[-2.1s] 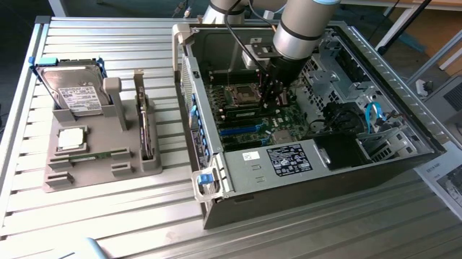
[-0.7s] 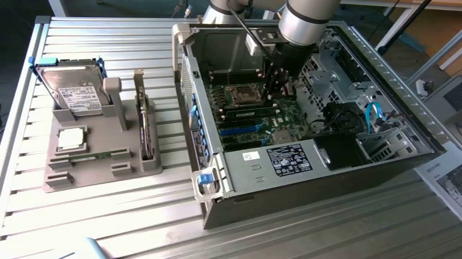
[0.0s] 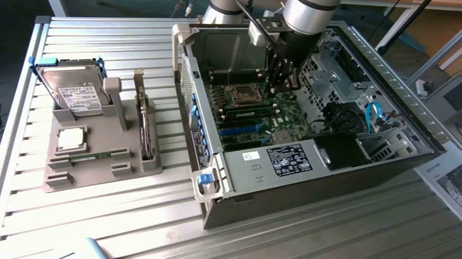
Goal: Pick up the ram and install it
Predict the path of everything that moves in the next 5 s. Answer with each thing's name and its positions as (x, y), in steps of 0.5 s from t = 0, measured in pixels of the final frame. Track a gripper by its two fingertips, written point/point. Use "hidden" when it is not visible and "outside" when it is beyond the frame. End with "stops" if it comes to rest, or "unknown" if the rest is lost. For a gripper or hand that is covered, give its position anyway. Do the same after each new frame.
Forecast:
gripper: (264, 130)/(265, 133) (266, 123)/(267, 126) (267, 119)/(268, 122) (268, 115)/(269, 118) (269, 111)/(270, 115) stops

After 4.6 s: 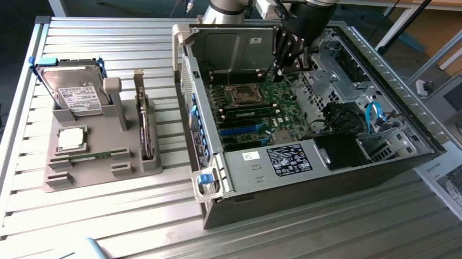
gripper: (270, 112)/(270, 112) (270, 112)/(270, 112) (270, 112)/(270, 112) (272, 112)/(272, 112) (275, 112)/(275, 112) (276, 112)/(276, 112) (276, 112)/(276, 112) (280, 112)/(280, 112) (288, 112)/(288, 112) stops

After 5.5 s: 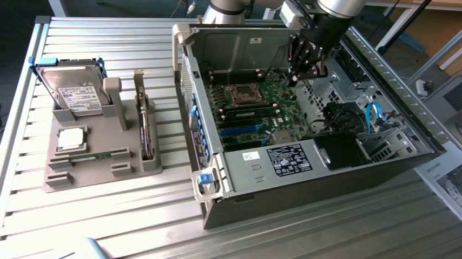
gripper: (288, 119)/(288, 119) (287, 122)/(287, 122) (287, 122)/(287, 122) (287, 122)/(287, 122) (287, 122)/(287, 122) (286, 126)/(286, 126) (285, 130)/(285, 130) (284, 134)/(284, 134) (283, 137)/(283, 137) (282, 139)/(282, 140) (282, 141)/(282, 141)

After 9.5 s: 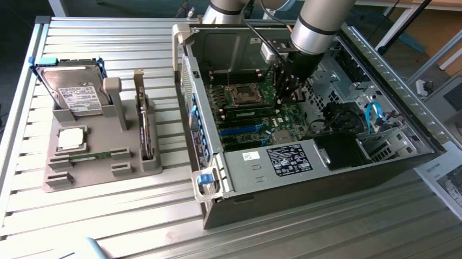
gripper: (277, 144)/(277, 144) (277, 144)/(277, 144) (277, 144)/(277, 144) (277, 144)/(277, 144) (277, 144)/(277, 145) (277, 144)/(277, 144) (278, 141)/(278, 142) (278, 140)/(278, 140) (276, 140)/(276, 140) (272, 140)/(272, 140) (265, 140)/(265, 140)

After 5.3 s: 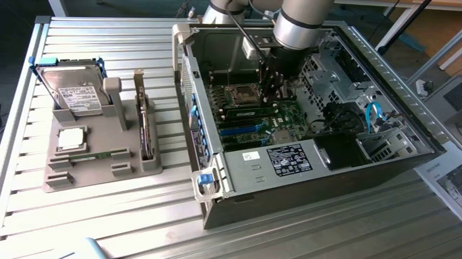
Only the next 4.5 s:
gripper: (261, 140)/(261, 140) (254, 140)/(254, 140) (249, 140)/(249, 140) (249, 140)/(249, 140) stops

